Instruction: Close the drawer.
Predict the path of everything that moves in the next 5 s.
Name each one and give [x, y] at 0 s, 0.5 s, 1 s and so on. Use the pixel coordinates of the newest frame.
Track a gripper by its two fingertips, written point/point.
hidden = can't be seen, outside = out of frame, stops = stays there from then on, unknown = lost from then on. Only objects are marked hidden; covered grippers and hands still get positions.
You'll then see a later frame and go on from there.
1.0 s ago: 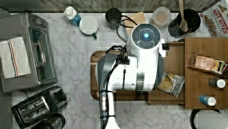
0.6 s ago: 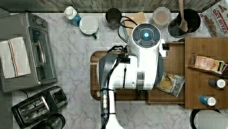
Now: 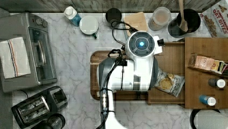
wooden drawer with black handle: [166, 73] [166, 73] [166, 73] [166, 73] [166, 73] [168, 73] [179, 73] [188, 73] [195, 73] [201, 73] [201, 73]
bag of potato chips: [168, 82] [168, 82] [168, 82] [168, 82] [168, 82] [170, 82] [179, 82] hidden hidden hidden hidden
gripper: [136, 56]/[133, 55] [134, 62]/[131, 61] [128, 64]/[126, 64] [129, 66]/[127, 66] [131, 72]/[129, 72] [137, 72]/[134, 72] [149, 69]/[146, 69] [166, 69]/[163, 69] [173, 69]/[170, 69] stops

